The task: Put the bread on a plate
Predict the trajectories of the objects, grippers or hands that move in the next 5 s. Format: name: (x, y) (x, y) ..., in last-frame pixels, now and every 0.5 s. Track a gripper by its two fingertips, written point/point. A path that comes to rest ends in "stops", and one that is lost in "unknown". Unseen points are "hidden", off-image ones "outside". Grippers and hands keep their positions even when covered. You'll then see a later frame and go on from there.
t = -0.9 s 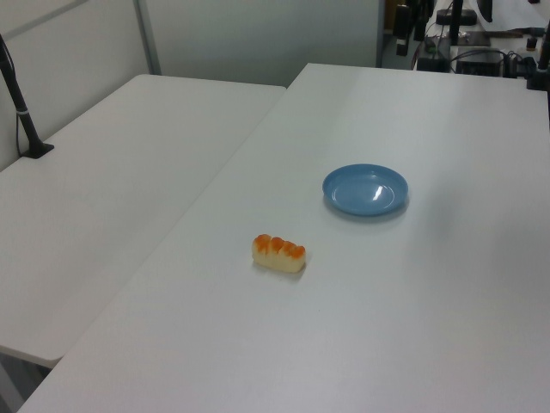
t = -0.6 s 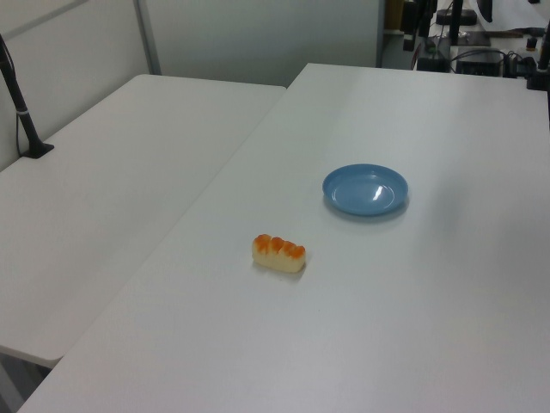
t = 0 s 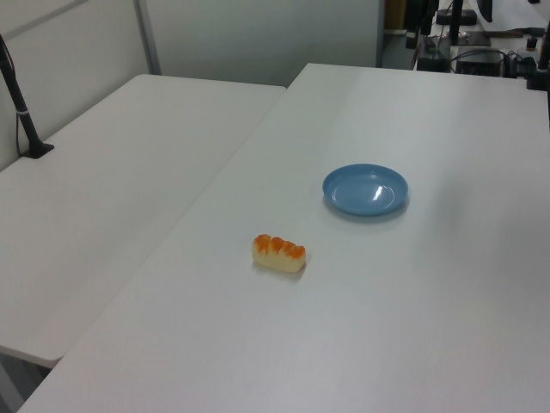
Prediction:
gripper: (424, 37)/(411, 50) (424, 37)/(411, 50) (424, 37)/(411, 50) (421, 42)/(409, 55) (397, 78)/(386, 91) (366, 103)/(352, 116) (331, 171)/(311, 187) (315, 200)/(293, 216) (313, 224)/(291, 242) (301, 232)/(276, 249) (292, 242)/(267, 260)

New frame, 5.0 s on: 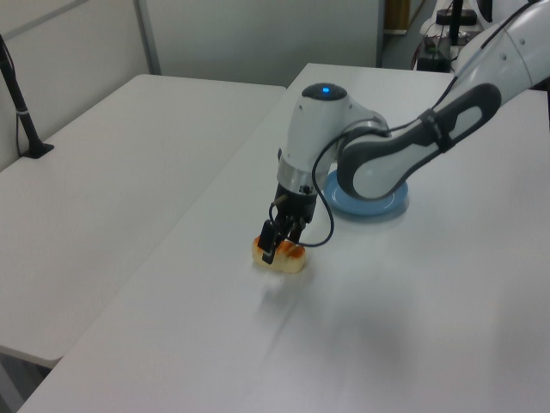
bread roll: (278, 254) (279, 253) (279, 252) (276, 247) (298, 196) (328, 189) (343, 187) (346, 180) (353, 171) (372, 172) (376, 184)
gripper: (291, 245)/(267, 262) (288, 240)/(264, 259) (277, 246)/(268, 254) (273, 241)/(266, 248) (297, 190)/(290, 196) (331, 183)/(324, 190) (343, 177)/(336, 185) (346, 181)/(340, 187) (347, 167)/(343, 171) (370, 171)/(368, 175) (382, 163)/(368, 181)

